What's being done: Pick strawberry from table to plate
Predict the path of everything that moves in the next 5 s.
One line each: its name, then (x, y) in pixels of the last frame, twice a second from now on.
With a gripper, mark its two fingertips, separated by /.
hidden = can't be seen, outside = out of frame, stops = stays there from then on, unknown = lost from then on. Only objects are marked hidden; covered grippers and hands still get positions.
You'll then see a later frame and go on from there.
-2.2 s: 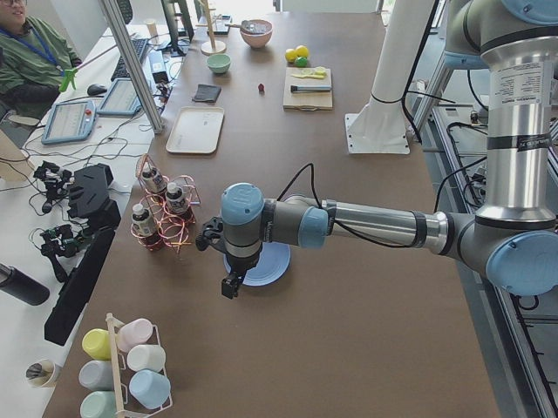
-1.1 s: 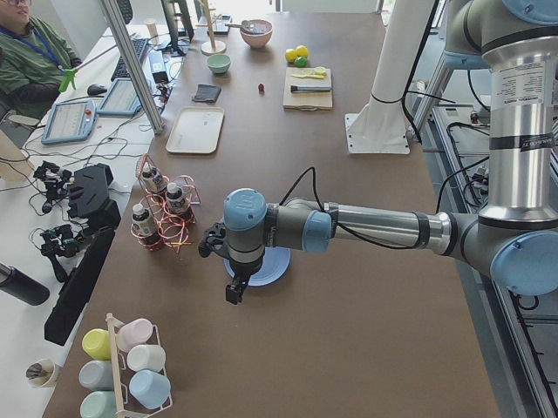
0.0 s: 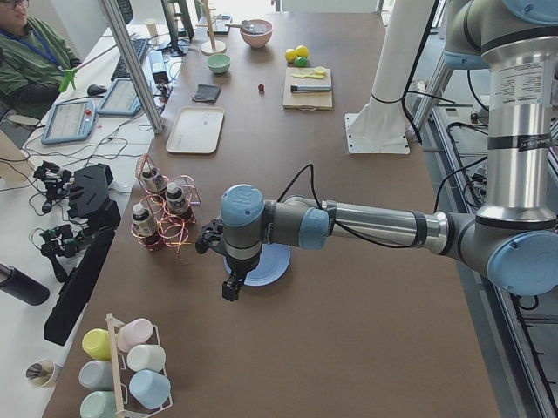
robot's left gripper: (235, 296)/(252, 269) (237, 298)/(253, 271) (238, 299)/(254, 272) (237, 298)/(253, 271) (237, 297)/(253, 270) (232, 291)/(249, 265) (226, 287)/(244, 261) (230, 291)/(248, 264) (229, 292)/(248, 266) (233, 295)/(246, 266) (237, 296)/(246, 268)

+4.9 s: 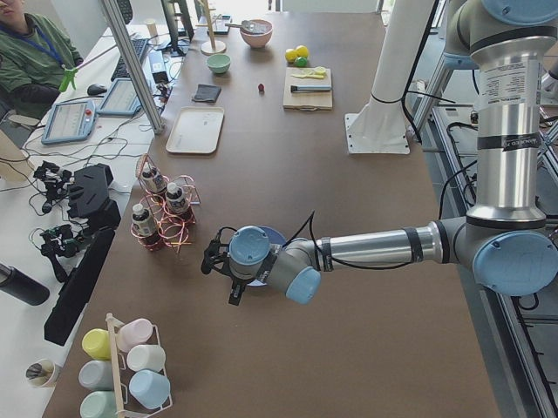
blue plate: (257, 256) (258, 255) (258, 254) (260, 251) (265, 246) (266, 225) (263, 189) (262, 155) (268, 131) (277, 124) (280, 122)
robot's left gripper: (236, 296)/(245, 268) (240, 299)/(249, 272) (244, 299)/(253, 273) (249, 296)/(258, 272) (255, 287)/(258, 280) (252, 261)/(252, 260) (245, 222)/(246, 221) (257, 180)/(257, 178) (270, 146)/(269, 145) (284, 137)/(284, 136) (290, 138)/(289, 137)
robot's right gripper: (269, 9)/(269, 2) (265, 16)/(265, 10) (264, 23)/(265, 18) (264, 24)/(264, 18) (263, 24)/(264, 18) (263, 24)/(264, 19) (260, 30)/(261, 24) (257, 49)/(259, 42) (259, 63)/(262, 56) (263, 70)/(265, 62) (264, 73)/(266, 65)

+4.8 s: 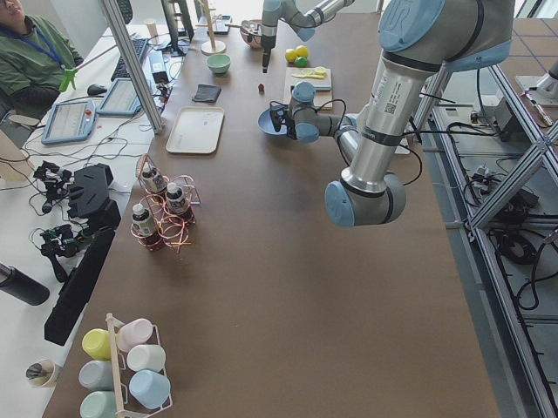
red strawberry: (261, 88) (261, 88) (261, 88) (261, 88) (261, 88) (261, 89) (261, 95) (261, 100) (262, 106) (270, 116) (277, 124)
robot's left gripper: (288, 137)/(288, 136) (287, 139)/(287, 138) (280, 145)/(277, 138) (279, 150)/(274, 133) (277, 150)/(272, 133) (275, 150)/(270, 133) (271, 152)/(268, 134) (252, 164)/(254, 145) (243, 187)/(248, 168) (242, 222)/(247, 200) (244, 231)/(248, 208)
robot's right gripper: (264, 72)/(266, 63) (265, 74)/(267, 66) (263, 78)/(265, 70) (259, 84)/(261, 75) (259, 88)/(260, 79) (258, 89)/(259, 83) (254, 86)/(254, 83) (250, 89)/(250, 86) (260, 107)/(260, 104) (270, 121)/(270, 117) (275, 125)/(275, 122)

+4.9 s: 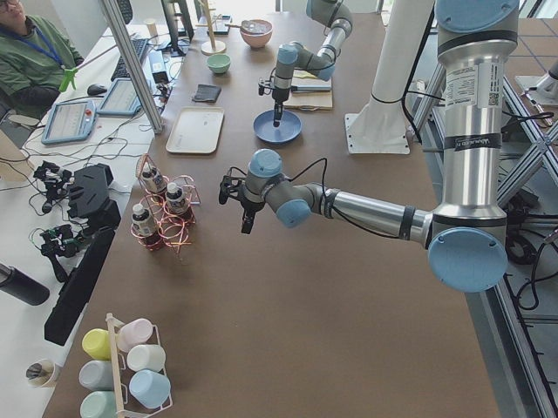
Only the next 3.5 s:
robot's left gripper: (244, 230)/(248, 208) (244, 232)/(248, 209) (243, 232)/(248, 209) (232, 255)/(242, 231) (227, 281)/(241, 255) (229, 292)/(242, 264) stops
robot's right gripper: (274, 125)/(274, 121) (277, 127)/(277, 123) (268, 117)/(267, 107) (254, 78)/(253, 69) (251, 35)/(249, 28) (256, 11)/(256, 5) (262, 1)/outside outside

